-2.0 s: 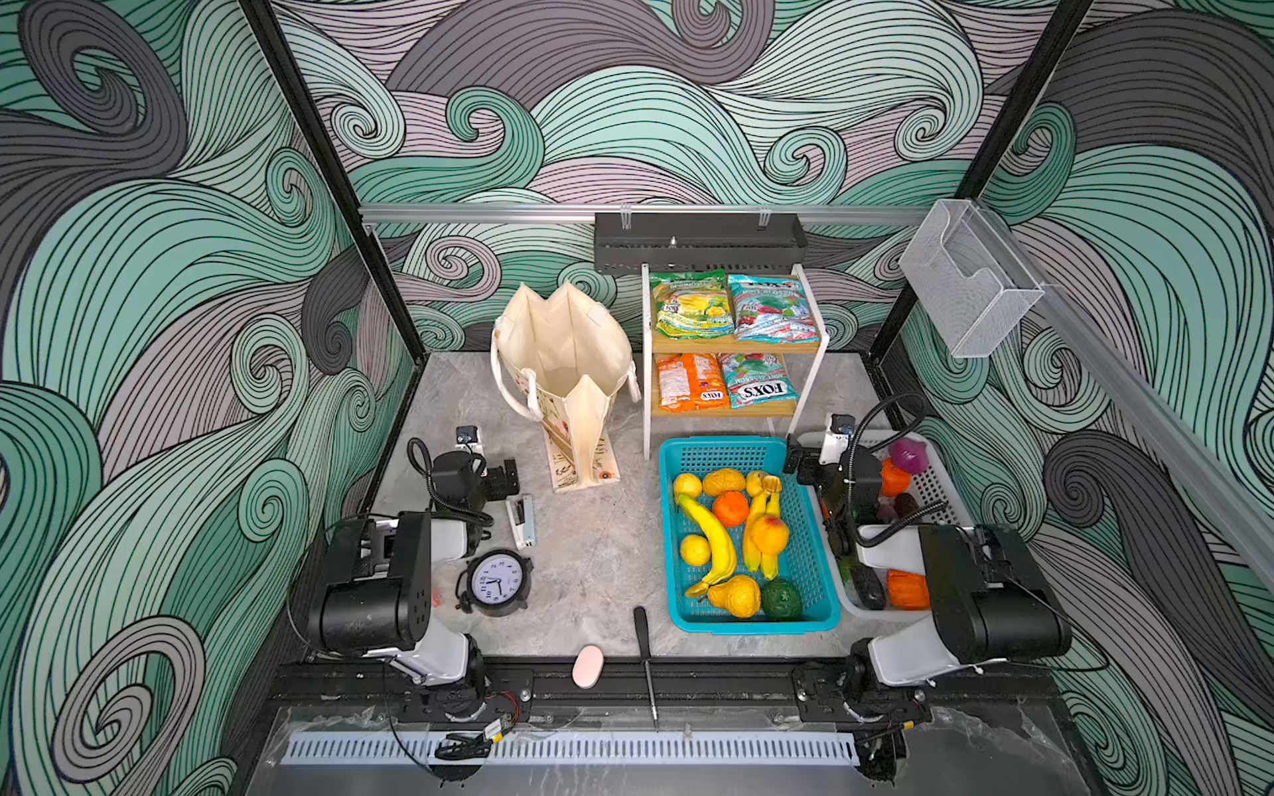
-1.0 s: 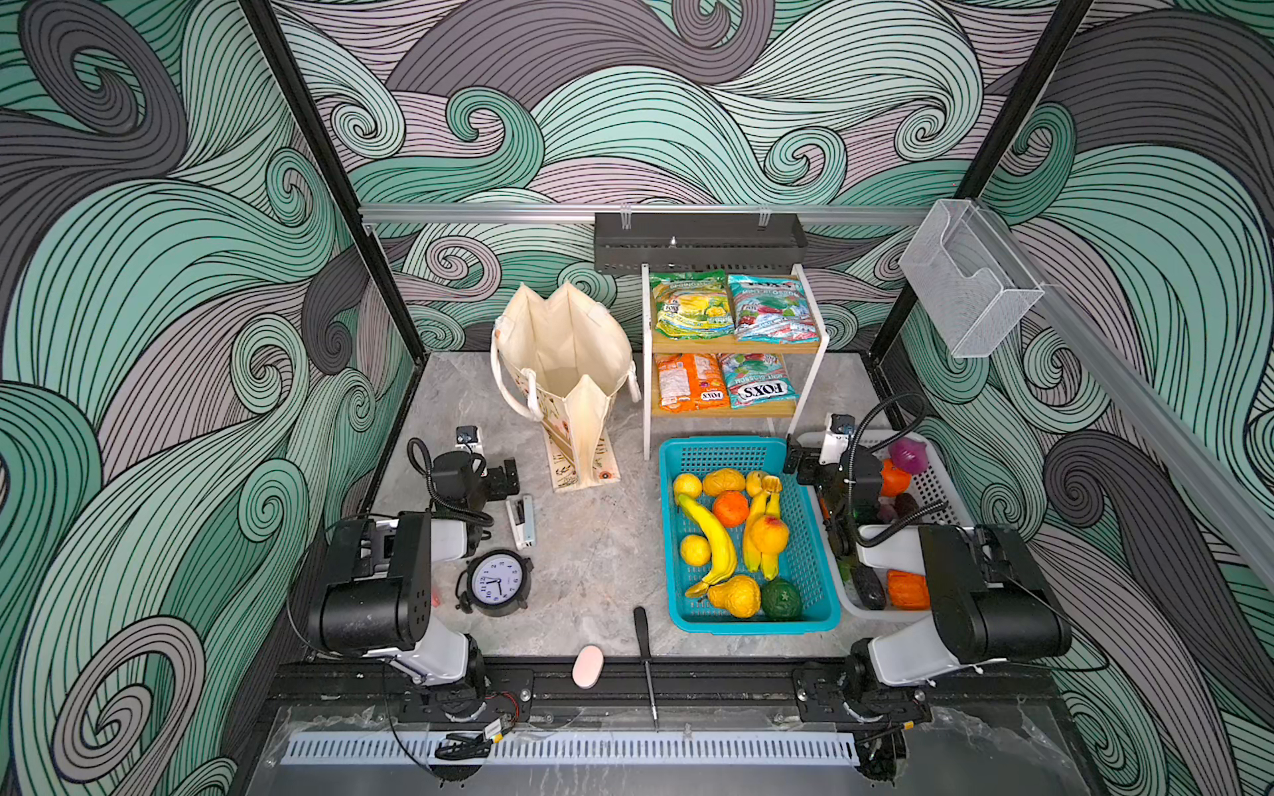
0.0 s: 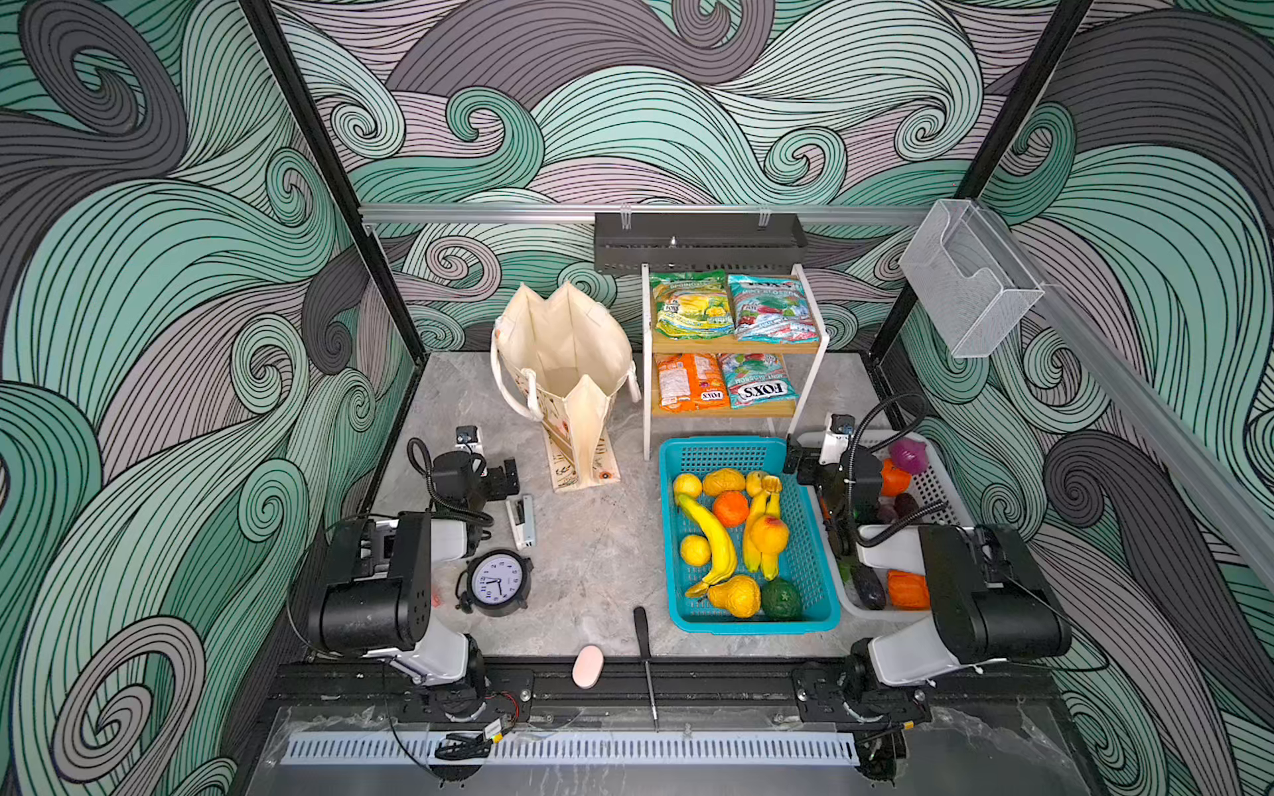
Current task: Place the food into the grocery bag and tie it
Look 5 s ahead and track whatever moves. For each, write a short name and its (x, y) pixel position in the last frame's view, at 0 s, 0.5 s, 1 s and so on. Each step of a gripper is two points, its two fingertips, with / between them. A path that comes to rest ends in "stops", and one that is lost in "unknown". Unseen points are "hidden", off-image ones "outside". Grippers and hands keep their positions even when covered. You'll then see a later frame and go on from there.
cream canvas tote bag: (567, 376) (567, 376) (567, 376) (567, 376) (567, 376) (567, 376) (565, 376) (561, 380) (554, 402) (561, 425) (567, 446)
robot's left gripper: (468, 465)/(513, 460) (444, 457)/(492, 445) (436, 443)/(473, 410) (423, 401)/(465, 373) (526, 331)/(574, 334) (581, 365)/(621, 389) (591, 372)/(622, 398) (604, 391)/(604, 392) (601, 438)/(602, 438) (610, 490)/(611, 491) (587, 464)/(633, 491)
robot's right gripper: (790, 438)/(838, 440) (798, 443)/(848, 446) (798, 422)/(845, 431) (738, 429)/(774, 416) (702, 436)/(731, 411) stops

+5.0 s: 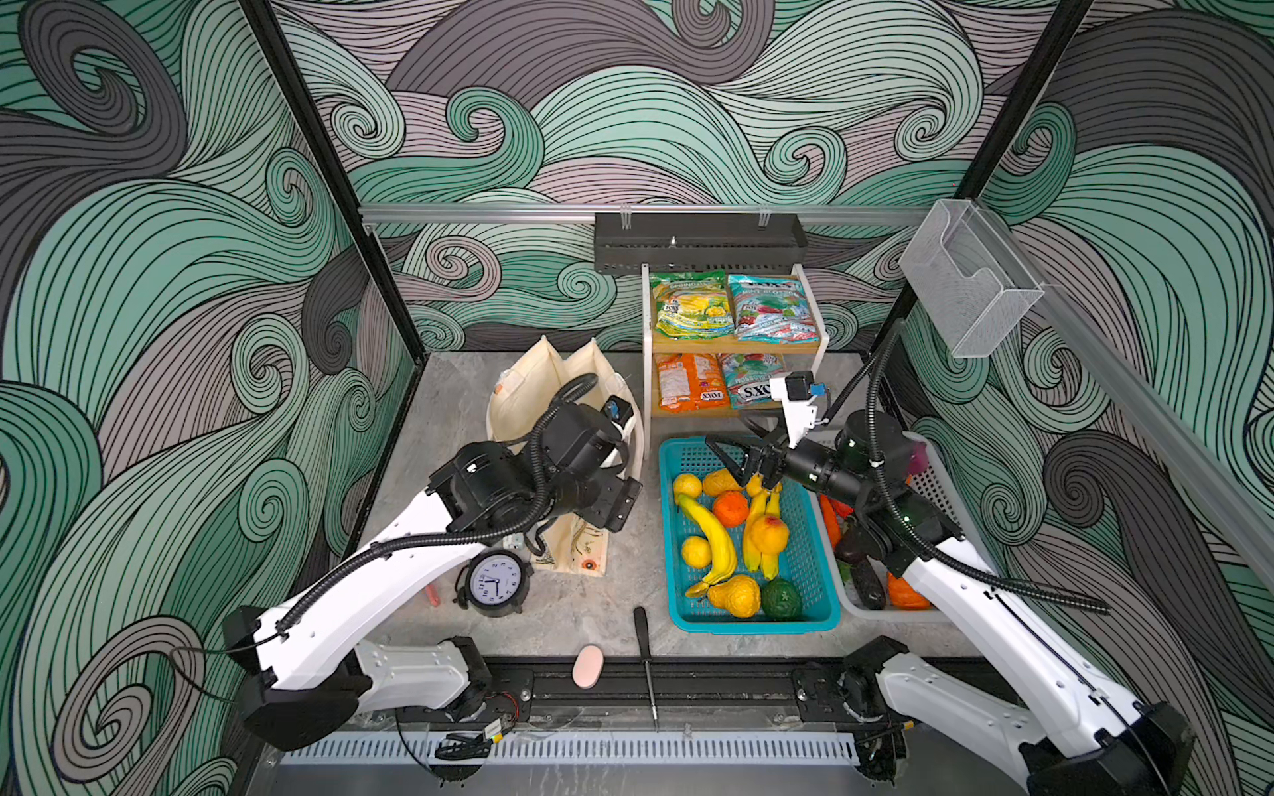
cream canvas tote bag: (567, 446) (571, 446) (574, 446) (581, 462) (577, 468) (579, 468) (589, 458) (590, 466) stops
robot's left gripper: (587, 464)/(633, 491) (463, 418)/(515, 407) (515, 422)/(516, 422) (528, 442)/(529, 442) (504, 448)/(539, 438) (526, 440)/(528, 440) (504, 440)/(505, 440) (481, 450)/(482, 449) (511, 456)/(512, 455) stops
robot's right gripper: (706, 438)/(737, 415) (706, 440)/(737, 417) (704, 443)/(735, 420) (675, 456)/(703, 435) (645, 450)/(684, 433) (637, 461)/(640, 460) (669, 446)/(670, 446) (701, 448)/(703, 448) (672, 456)/(674, 455) (649, 449)/(669, 442) (690, 441)/(737, 424)

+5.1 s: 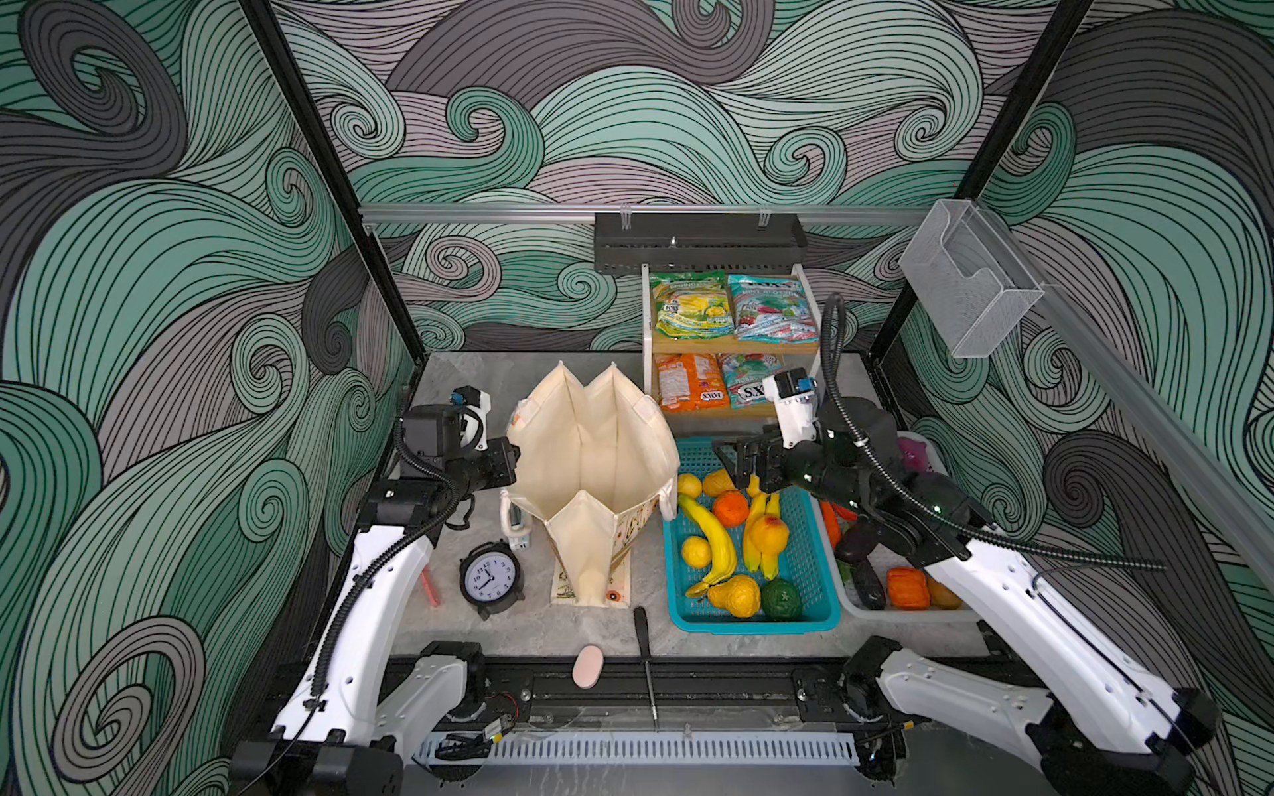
yellow banana bunch: (713, 541) (713, 541) (713, 541) (713, 541) (714, 540) (716, 531) (725, 517) (728, 495) (665, 474) (603, 453) (573, 450)
robot's right gripper: (713, 445)/(762, 431) (724, 511)/(770, 499) (697, 524)/(739, 505) (701, 535)/(738, 519) (700, 535)/(729, 522) (710, 528)/(726, 522) (721, 516)/(737, 510) (741, 483)/(758, 476) (686, 429)/(701, 421) (584, 415)/(599, 408) (574, 457)/(589, 451)

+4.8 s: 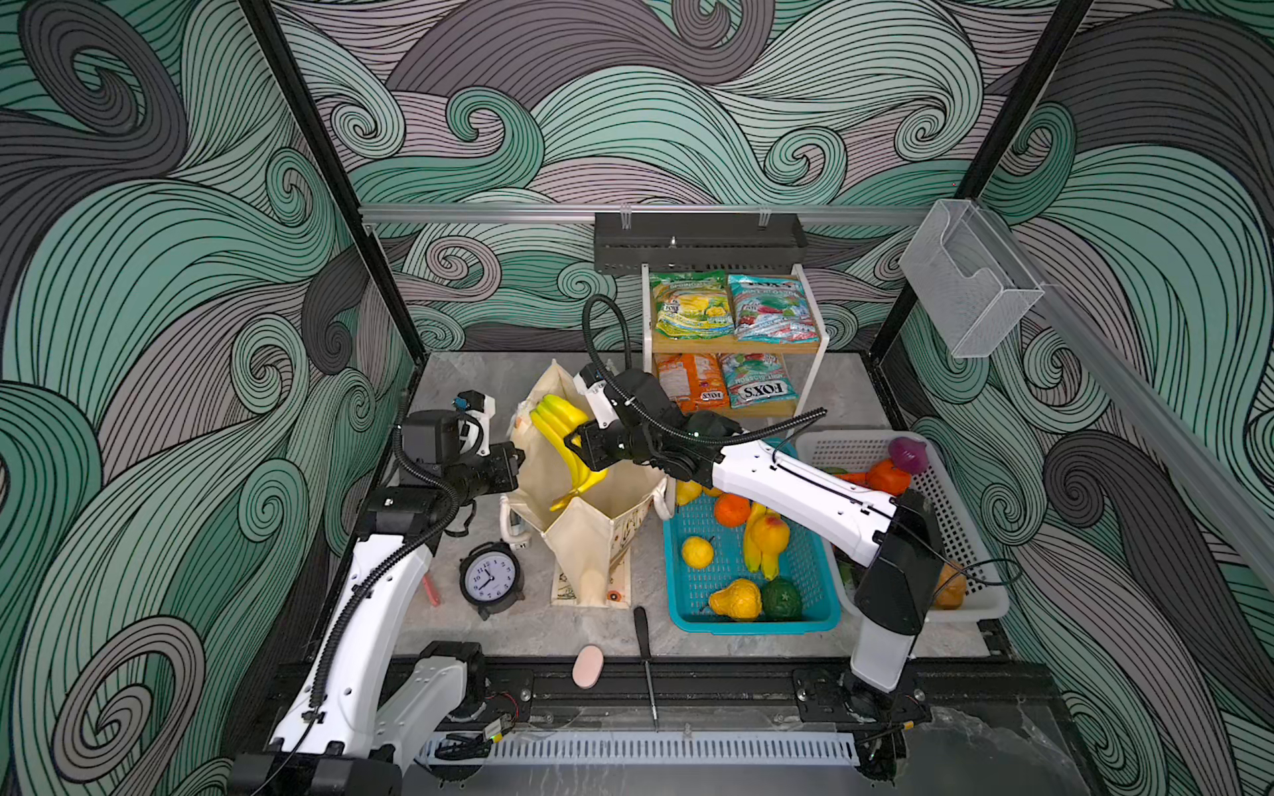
yellow banana bunch: (569, 444) (579, 460) (579, 473) (579, 484) stops
robot's right gripper: (567, 442)/(582, 435) (578, 462)/(593, 457) (578, 474)/(593, 468) (585, 496)/(599, 486) (577, 499)/(591, 490) (584, 504)/(598, 496) (581, 502)/(598, 493) (568, 499)/(611, 474) (596, 469)/(643, 437) (696, 477)/(745, 452) (738, 514)/(789, 502)

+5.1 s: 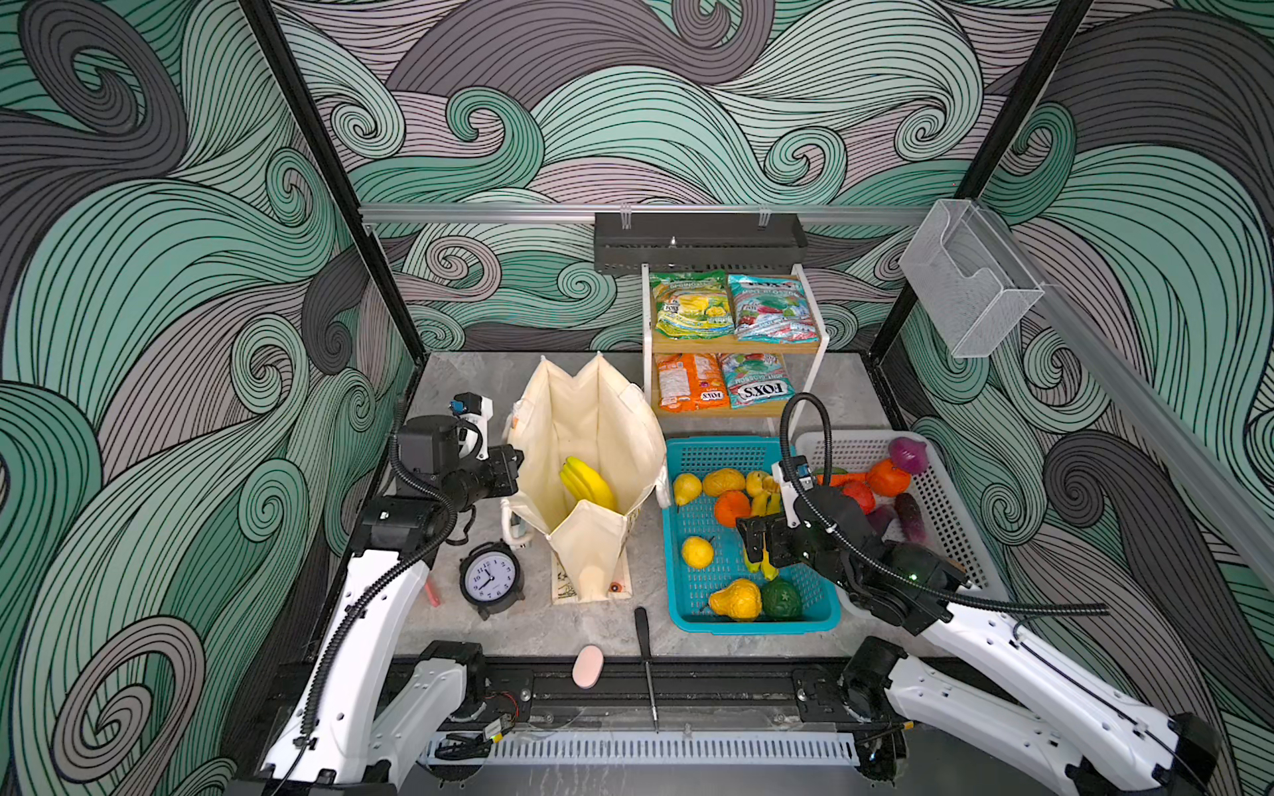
yellow-orange peach: (770, 533) hidden hidden hidden hidden (747, 501) (692, 447) (590, 442) (574, 475) hidden hidden
robot's right gripper: (738, 522)/(789, 510) (743, 530)/(792, 520) (739, 535)/(782, 526) (738, 541)/(778, 532) (742, 542)/(773, 536) (735, 503)/(765, 497) (677, 442)/(705, 430) (570, 452)/(594, 433) (559, 489)/(581, 472) (562, 506)/(584, 490) (567, 516)/(590, 502)

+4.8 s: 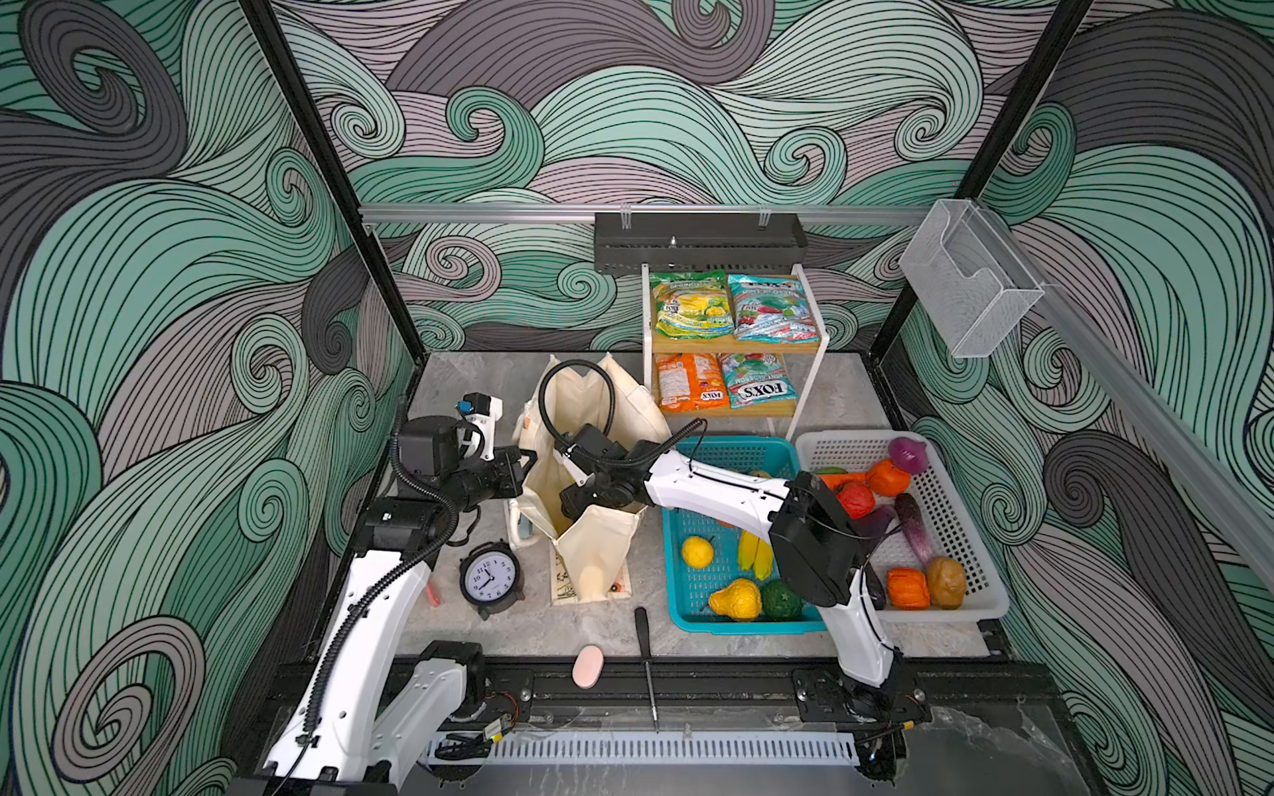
robot's right gripper: (567, 511)/(589, 496) (563, 518)/(592, 500) (556, 508)/(597, 481) (581, 469)/(627, 441) (664, 454)/(714, 429) (709, 489)/(757, 479) (709, 507)/(748, 498) (710, 511)/(747, 503) (705, 515)/(740, 508) (705, 511)/(735, 505) (711, 493)/(741, 488)

